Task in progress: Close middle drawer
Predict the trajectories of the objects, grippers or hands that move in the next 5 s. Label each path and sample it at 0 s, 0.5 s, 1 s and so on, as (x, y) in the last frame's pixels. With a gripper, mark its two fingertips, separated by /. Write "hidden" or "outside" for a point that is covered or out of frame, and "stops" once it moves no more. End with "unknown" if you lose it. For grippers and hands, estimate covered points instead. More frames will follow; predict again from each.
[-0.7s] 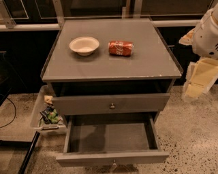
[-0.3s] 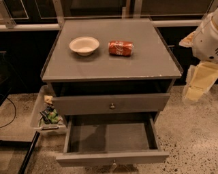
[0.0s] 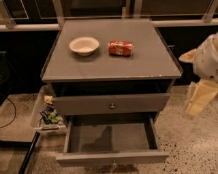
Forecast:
robot gripper: (179, 59)/(188, 116) (179, 86)/(187, 138) (177, 110)/(182, 143) (174, 128)/(176, 142) (171, 135)/(171, 144) (159, 146)/(159, 153) (153, 152)/(153, 156) (149, 154)/(149, 158) (143, 157)/(144, 161) (141, 158)/(142, 162) (139, 158)/(139, 162)

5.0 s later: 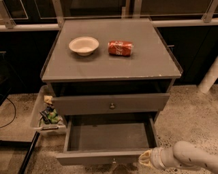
gray middle drawer: (112, 140) (112, 139) (112, 138) (112, 136) (112, 131) (112, 127) (112, 126) (112, 126) (111, 125) stops
robot gripper: (139, 158)/(139, 162) (138, 157)/(139, 165) (138, 155)/(139, 168) (137, 152)/(137, 167) (134, 144)/(134, 156) (133, 136)/(133, 142) (134, 132)/(135, 135) (135, 130)/(135, 137) (135, 126)/(137, 145) (138, 123)/(141, 151) (142, 124)/(146, 156)

